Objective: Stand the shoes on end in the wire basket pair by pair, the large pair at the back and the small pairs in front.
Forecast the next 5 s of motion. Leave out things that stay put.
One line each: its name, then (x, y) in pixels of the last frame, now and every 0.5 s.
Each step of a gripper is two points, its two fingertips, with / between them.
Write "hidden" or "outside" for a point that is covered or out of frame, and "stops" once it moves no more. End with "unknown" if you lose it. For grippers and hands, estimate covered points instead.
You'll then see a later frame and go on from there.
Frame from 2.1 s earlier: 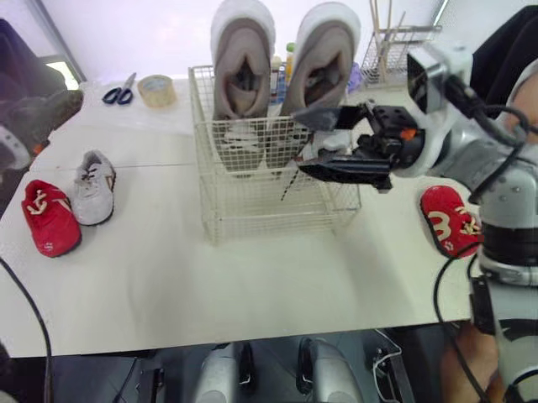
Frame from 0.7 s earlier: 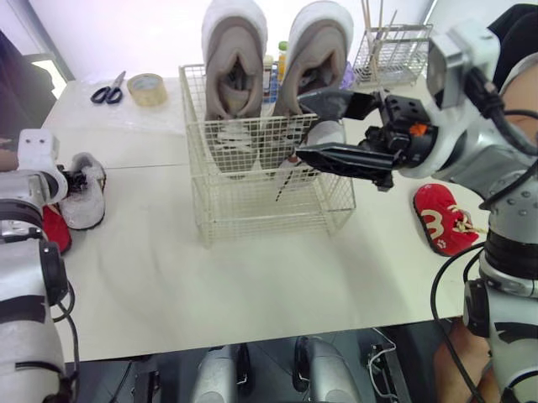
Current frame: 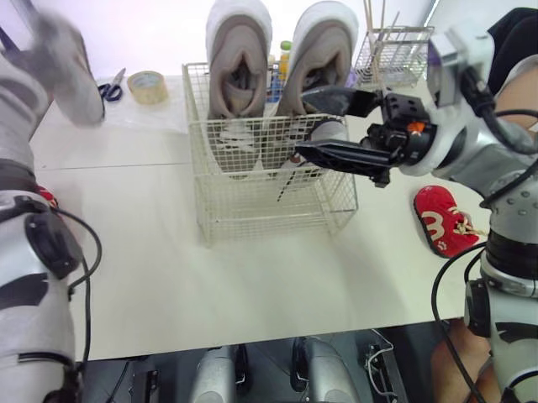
small white sneaker: (71, 69) (99, 18) (161, 60) (224, 102) (242, 125) (245, 147) (230, 159) (224, 160) (220, 161) (215, 160) (215, 160)
small red sneaker: (44, 219) hidden hidden (51, 213) (56, 216) (55, 221) (50, 225) (51, 223) (51, 223) (45, 225) (46, 222)
left gripper: (52, 52)/(45, 50) (71, 0)/(64, 0) (142, 41)/(133, 41) (212, 82)/(202, 81) (232, 121)/(222, 117) (241, 147)/(214, 135) (204, 146)/(151, 127) (125, 132)/(68, 120) outside outside (41, 212)/(21, 204)
right gripper: (293, 148)/(300, 97) (321, 153)/(329, 104) (318, 154)/(324, 106) (315, 156)/(320, 108) (315, 156)/(320, 107) (312, 155)/(318, 106) (308, 152)/(312, 104) (309, 145)/(308, 98) (312, 142)/(307, 96) (309, 146)/(304, 99) (316, 147)/(317, 97)

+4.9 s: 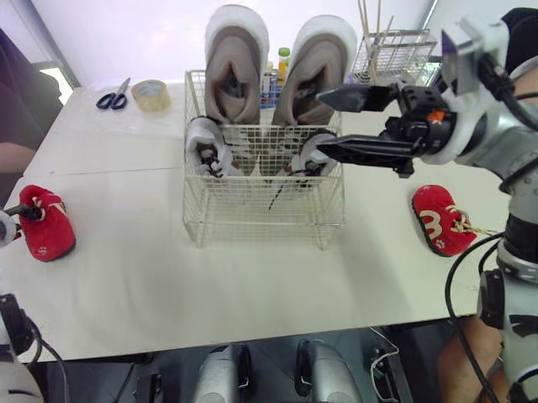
small red sneaker: (442, 219) (442, 219) (443, 222) (444, 224) (445, 225) (444, 225) (445, 220) (432, 190) (358, 120) (295, 67) (279, 86)
small red sneaker: (46, 223) (45, 217) (49, 215) (52, 214) (53, 213) (53, 213) (53, 214) (52, 215) (49, 217) stops
left gripper: (42, 214)/(21, 207) (38, 201)/(20, 196) (118, 171)/(102, 161) (199, 141)/(184, 127) (240, 141)/(225, 122) (252, 158)/(235, 135) (255, 168)/(237, 142) (249, 153)/(231, 132) (227, 103)/(215, 99) (210, 65)/(202, 75) (210, 73)/(201, 87)
right gripper: (315, 147)/(316, 97) (318, 149)/(320, 101) (364, 176)/(384, 143) (410, 203)/(447, 185) (436, 224)/(478, 216) (438, 237)/(479, 233) (432, 238)/(467, 233) (439, 209)/(454, 202) (386, 148)/(400, 131) (340, 101)/(354, 74) (326, 110)/(340, 78)

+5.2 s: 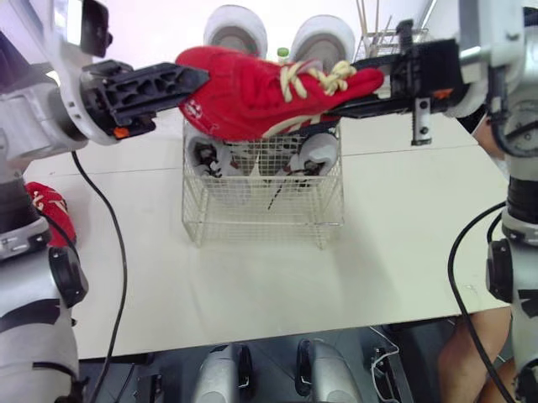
small red sneaker: (272, 93) (261, 110) (265, 105) (248, 29) (261, 33) (273, 42) (280, 49) (323, 87) (327, 142) (327, 175) (316, 193)
left gripper: (210, 76)/(200, 92) (221, 86)/(210, 97) (225, 97)/(215, 104) (201, 25)/(199, 45) (222, 26)/(216, 45) (234, 43)/(226, 60) (234, 55)/(226, 72) (187, 105)/(179, 118) (204, 117)/(192, 125) (222, 128)/(207, 123) (226, 131)/(210, 125)
right gripper: (320, 114)/(335, 79) (309, 124)/(324, 83) (321, 118)/(324, 52) (403, 57)/(396, 39) (330, 30)/(339, 17) (318, 10)/(319, 0) (318, 18)/(319, 3) (343, 74)/(343, 59) (344, 136)/(342, 114) (339, 172)/(331, 144) (325, 198)/(310, 167)

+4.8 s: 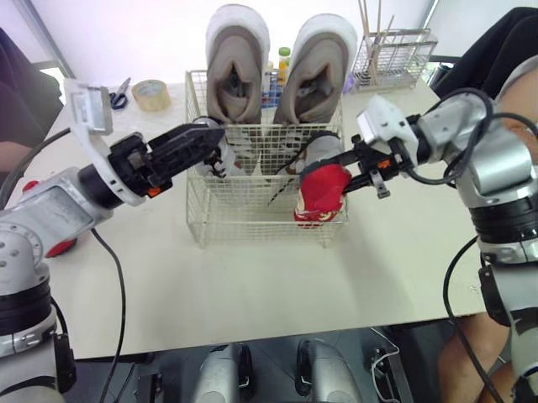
small red sneaker: (322, 193) (308, 193) (293, 196) stops
small red sneaker: (47, 219) (46, 219) (45, 219) (45, 219) (44, 219) (40, 203) (35, 187) (44, 168) (102, 133) (161, 98) (187, 126)
left gripper: (225, 131)/(209, 125) (228, 131)/(212, 125) (228, 135)/(212, 128) (168, 107)/(146, 106) outside outside outside (45, 165)/(30, 159) (95, 119)/(81, 116) (144, 73)/(131, 72) (173, 104)/(160, 103)
right gripper: (331, 191)/(316, 165) (316, 209)/(301, 169) (328, 186)/(324, 133) (308, 139)/(296, 80) (308, 136)/(288, 76) (307, 138)/(290, 79) (307, 139)/(293, 82) (307, 140)/(296, 84) (306, 140)/(298, 86) stops

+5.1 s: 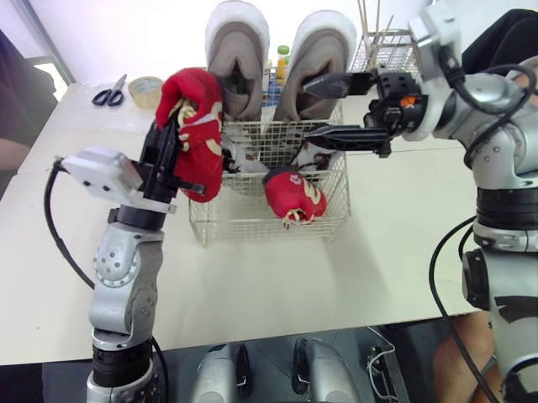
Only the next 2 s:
small white sneaker: (217, 159) (217, 159) (220, 162) (219, 167) (214, 170)
small red sneaker: (294, 196) (293, 196) (293, 196) (289, 200) (283, 206)
small red sneaker: (191, 134) (219, 157) (221, 175) (222, 192) (221, 201)
left gripper: (177, 114)/(165, 113) (208, 143)/(193, 139) (211, 165)/(198, 164) (220, 193)/(192, 186) (229, 216)/(179, 197)

